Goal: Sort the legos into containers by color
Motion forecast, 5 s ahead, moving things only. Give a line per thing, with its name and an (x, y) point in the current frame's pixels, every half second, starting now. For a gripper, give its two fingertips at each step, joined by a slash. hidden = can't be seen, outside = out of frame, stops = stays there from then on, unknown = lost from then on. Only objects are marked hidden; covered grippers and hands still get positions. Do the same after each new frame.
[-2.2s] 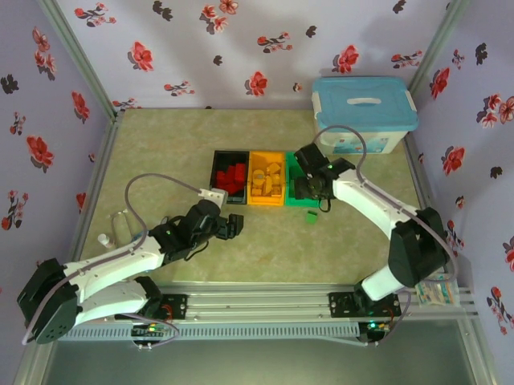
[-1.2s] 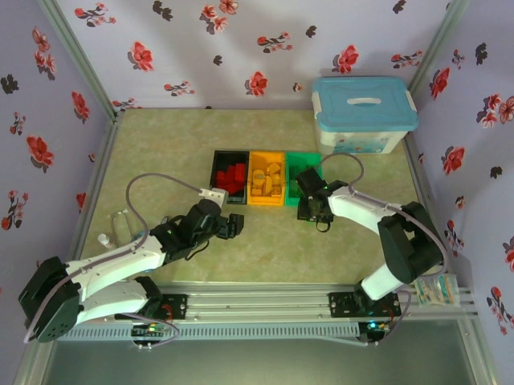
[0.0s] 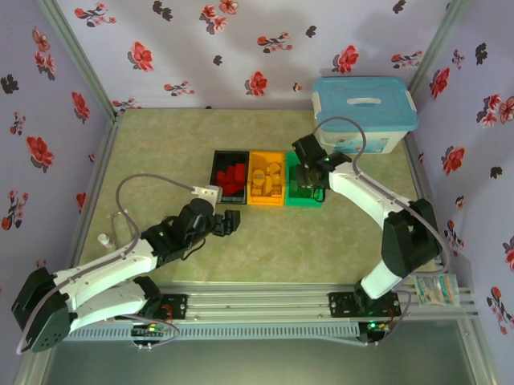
robot's left gripper: (215, 207)/(236, 211) (212, 206)/(234, 210) (212, 207)/(234, 211) (212, 207)/(234, 211) (212, 206)/(233, 210) (207, 205)/(230, 208) (165, 187)/(197, 183) (137, 189)/(170, 184) (132, 198)/(163, 193) (128, 206)/(159, 200) (122, 207)/(152, 198)
robot's right gripper: (306, 179)/(314, 179) (296, 176)/(316, 177) (300, 195)/(320, 195) (294, 197)/(313, 198) (290, 177)/(309, 177) (292, 175)/(314, 175) (319, 158)/(349, 161) (346, 174)/(379, 179) (352, 189)/(383, 195) (355, 195)/(386, 203) (364, 194)/(393, 204)

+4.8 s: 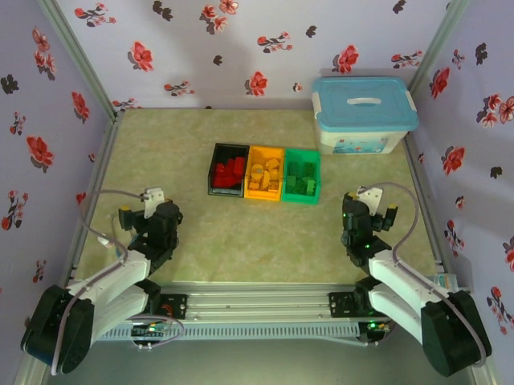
robot's left gripper: (126, 207)/(156, 201) (116, 206)/(145, 195) (118, 201)/(146, 190) (129, 190)/(158, 183) (141, 187)/(170, 184) (135, 177)/(163, 173) stops
robot's right gripper: (359, 195)/(389, 204) (362, 188)/(390, 199) (355, 180)/(384, 190) (357, 178)/(385, 187) (353, 176)/(381, 184) stops

